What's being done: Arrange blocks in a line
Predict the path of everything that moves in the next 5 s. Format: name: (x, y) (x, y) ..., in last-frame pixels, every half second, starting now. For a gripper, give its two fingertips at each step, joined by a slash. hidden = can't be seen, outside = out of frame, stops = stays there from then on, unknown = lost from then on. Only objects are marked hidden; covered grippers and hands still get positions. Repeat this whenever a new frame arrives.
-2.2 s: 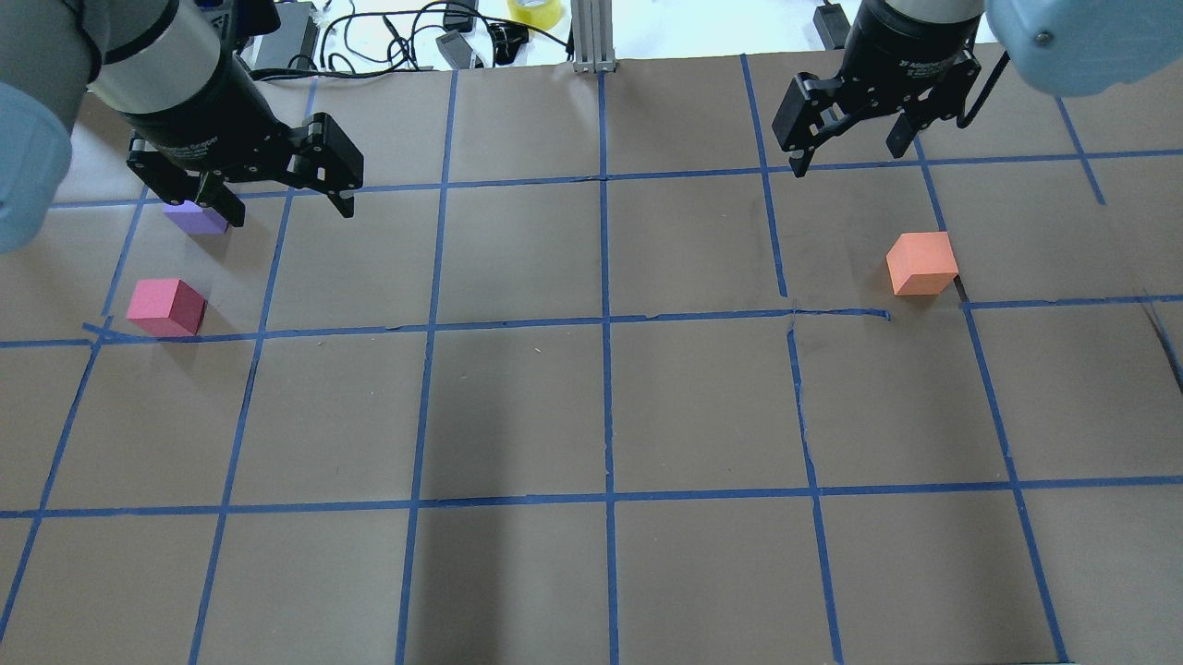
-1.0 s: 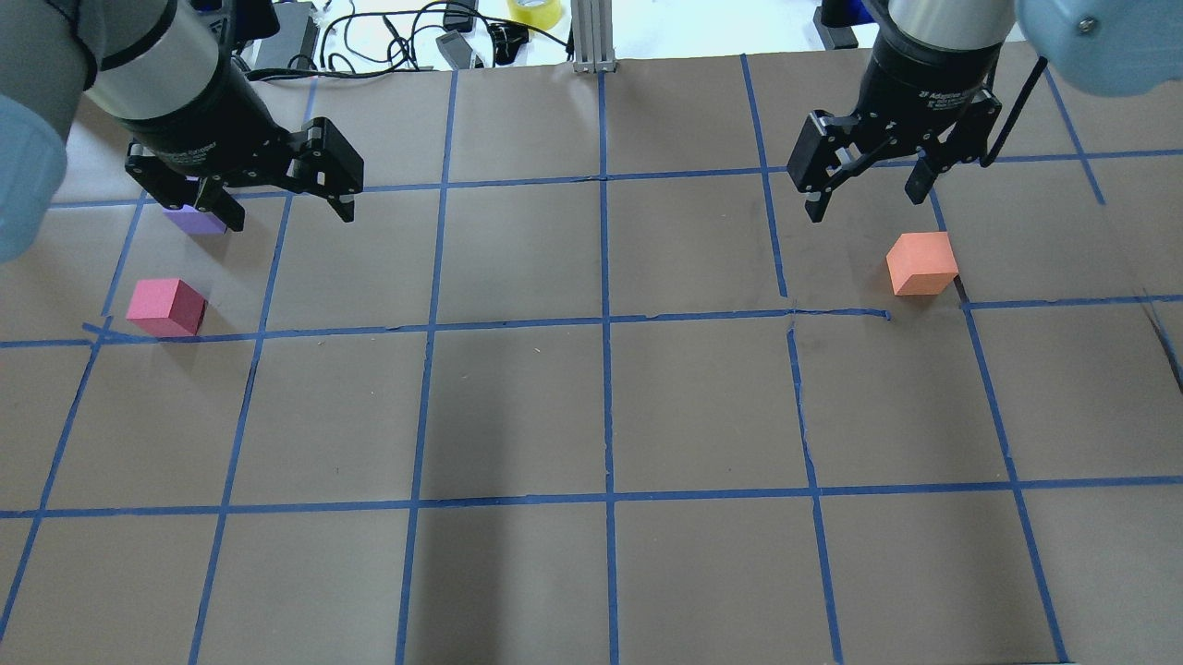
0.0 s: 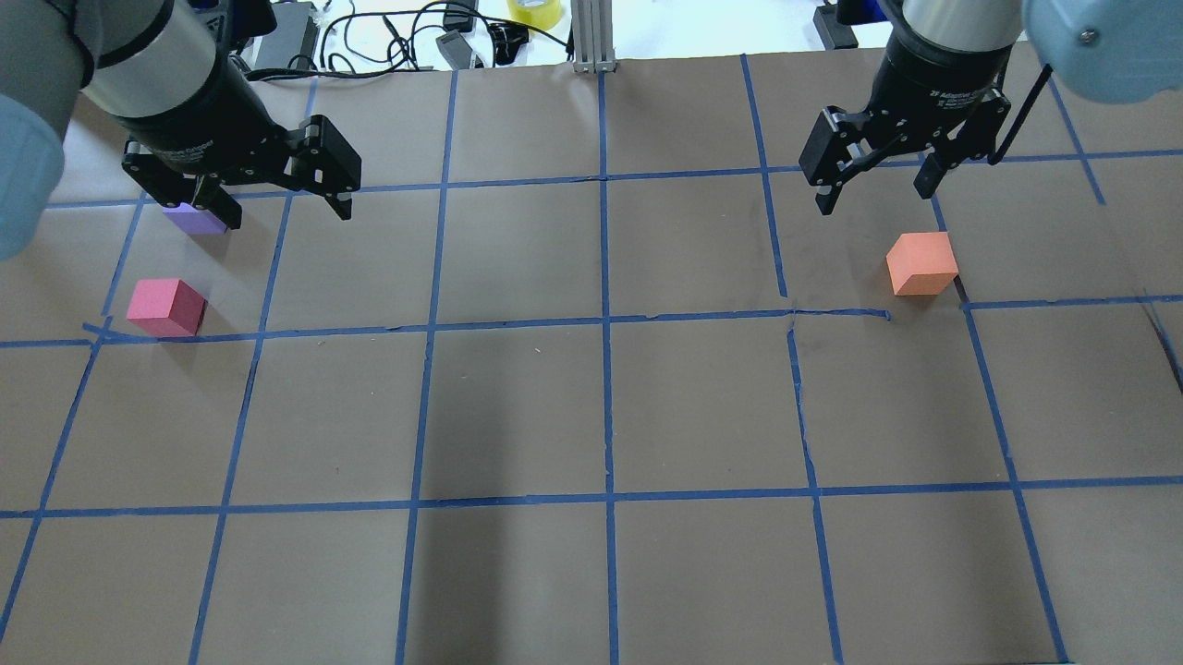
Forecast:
orange block: (922, 264) (922, 264) (922, 264) (922, 264) (922, 264) (922, 264) (922, 264) (922, 264) (922, 261) (922, 235) (885, 175)
robot's right gripper: (827, 206)/(918, 192) (867, 185)/(953, 176) (910, 222)/(989, 222) (909, 239)/(981, 239) (913, 242)/(979, 239) (912, 244)/(977, 241) (906, 244)/(972, 239) (897, 262)/(959, 255) (879, 256)/(929, 254) (909, 231)/(947, 228) (854, 160)/(899, 163)

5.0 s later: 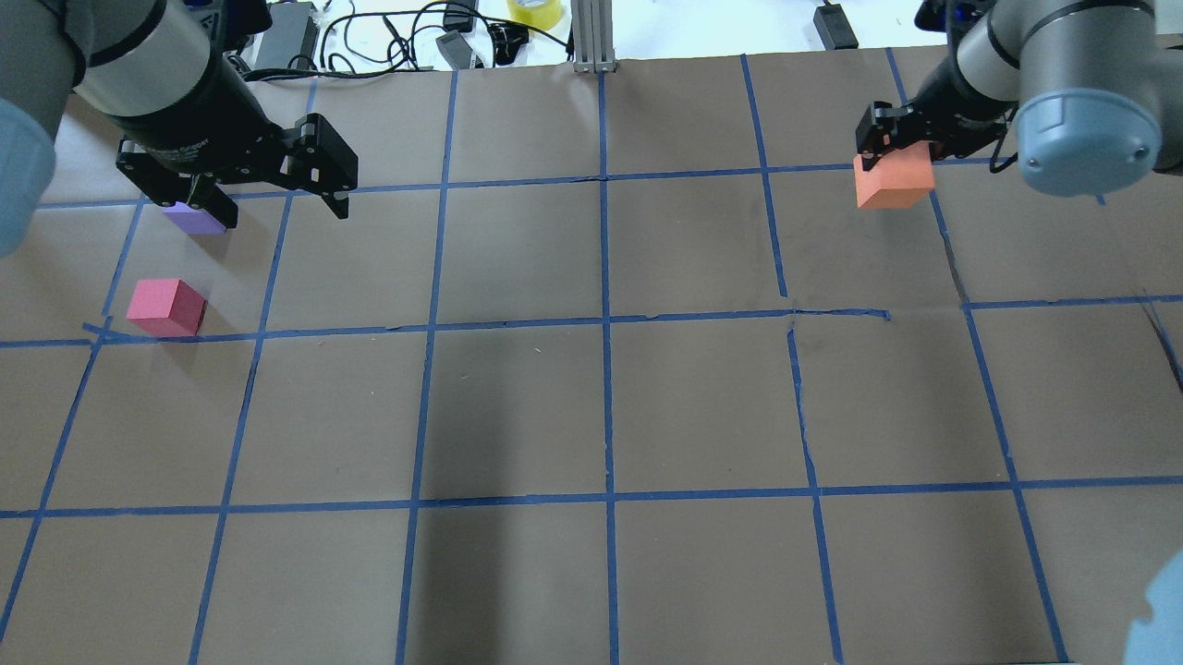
orange block: (895, 175) (784, 169) (636, 189) (575, 214) (562, 232) (553, 251) (549, 260) stops
robot's left gripper: (242, 219)/(342, 209) (242, 219)/(342, 209) (242, 219)/(342, 209) (242, 219)/(342, 209) (242, 219)/(342, 209) (242, 219)/(342, 209) (241, 219)/(342, 209) (242, 219)/(342, 209) (242, 219)/(342, 209) (242, 218)/(342, 208) (275, 213)/(367, 203)
robot's right gripper: (867, 162)/(911, 165) (720, 156)/(763, 154) (601, 183)/(641, 178) (548, 214)/(586, 210) (531, 245)/(567, 241) (525, 251)/(570, 245) (512, 225)/(577, 216) (564, 179)/(632, 158) (706, 158)/(780, 124) (774, 157)/(852, 127) (785, 181)/(871, 163)

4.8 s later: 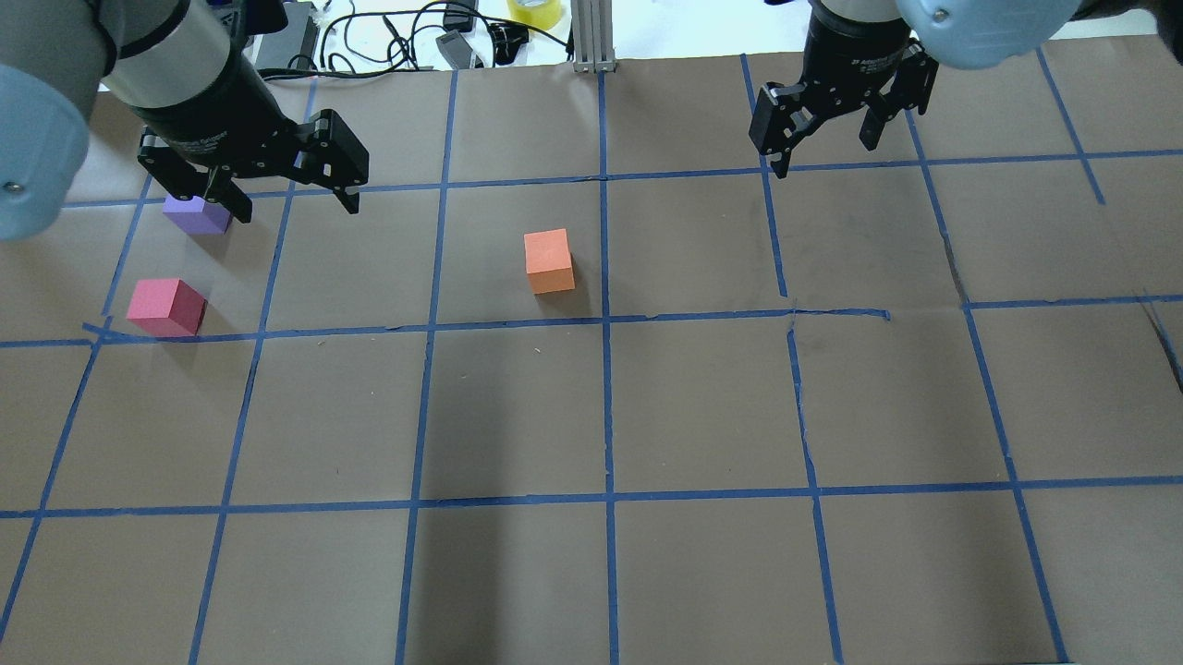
orange block: (549, 260) (549, 260) (549, 260) (549, 260) (547, 262) (541, 266) (523, 258) (440, 225) (335, 216) (257, 228) (229, 238)
robot's left gripper: (255, 215)/(352, 205) (334, 182)/(414, 170) (444, 190)/(511, 171) (505, 218)/(568, 201) (518, 245)/(579, 232) (511, 255)/(561, 246) (516, 242)/(547, 237) (423, 214)/(455, 212) (321, 201)/(351, 198) (241, 216)/(270, 216) (218, 222)/(248, 226)
robot's right gripper: (782, 171)/(864, 146) (791, 186)/(884, 179) (797, 177)/(894, 169) (785, 191)/(880, 180) (788, 223)/(883, 212) (793, 226)/(885, 209) (796, 225)/(890, 207) (802, 228)/(899, 211) (807, 242)/(906, 228) stops

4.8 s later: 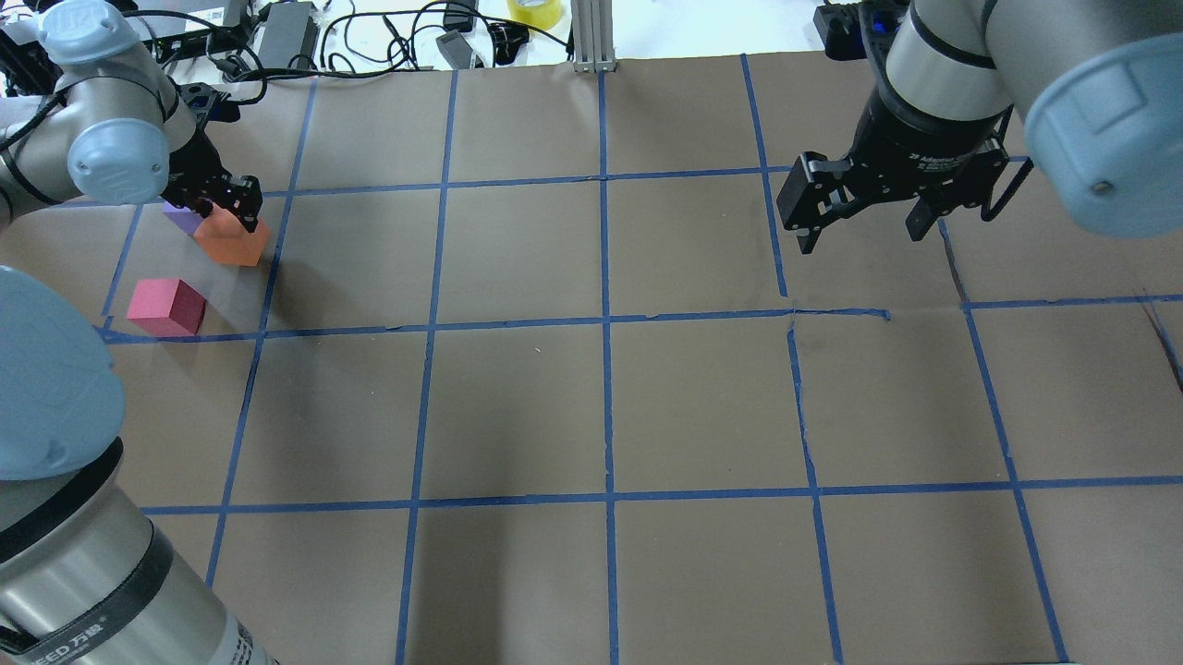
orange block: (233, 236) (223, 240) (197, 248) (186, 250) stops
robot's left gripper: (220, 222)/(251, 225) (214, 224)/(244, 229) (182, 236)/(212, 239) (171, 238)/(201, 241) (167, 238)/(197, 240) (170, 240)/(199, 242) (171, 243)/(200, 245) (163, 244)/(207, 248) (138, 223)/(198, 229) (98, 202)/(168, 207) (113, 152)/(203, 155)
robot's right gripper: (807, 244)/(907, 233) (806, 241)/(906, 229) (806, 242)/(906, 231) (806, 244)/(906, 232) (806, 246)/(906, 234) (807, 245)/(907, 233) (824, 237)/(924, 227) (840, 236)/(941, 229) stops

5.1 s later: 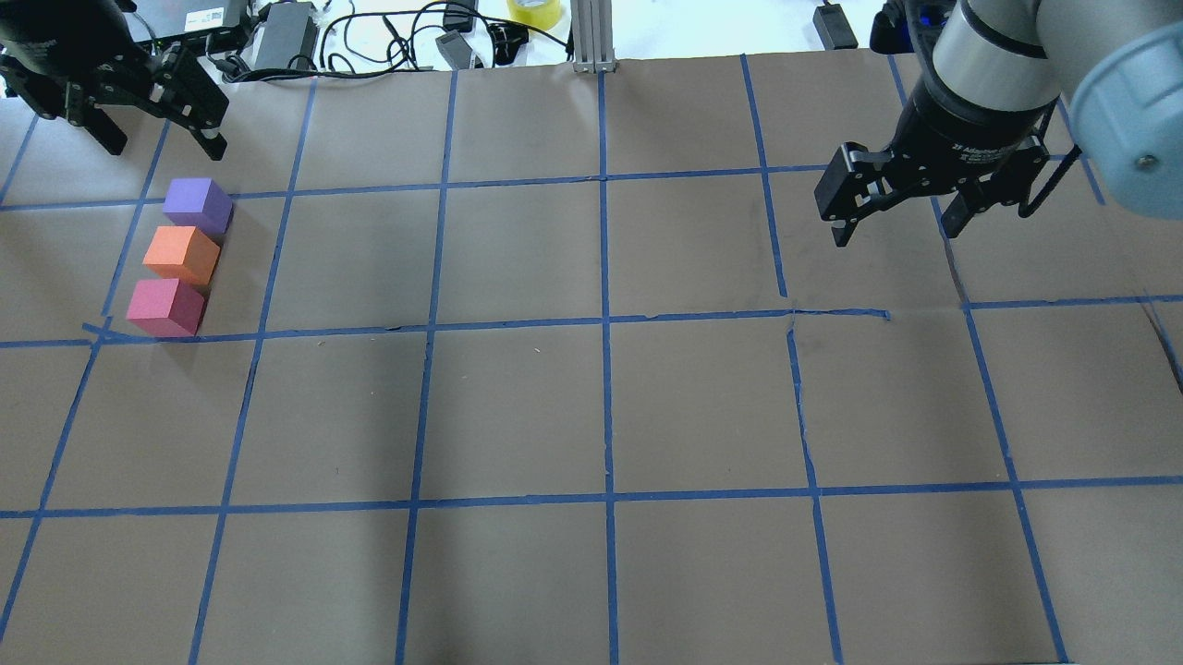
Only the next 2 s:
robot's left gripper: (126, 149)/(218, 153) (209, 176)/(305, 190) (274, 197)/(373, 189) (281, 209)/(378, 202) (282, 208)/(379, 199)
robot's right gripper: (842, 237)/(942, 230) (843, 234)/(943, 226) (843, 229)/(943, 222) (838, 224)/(938, 218) (839, 214)/(940, 207)

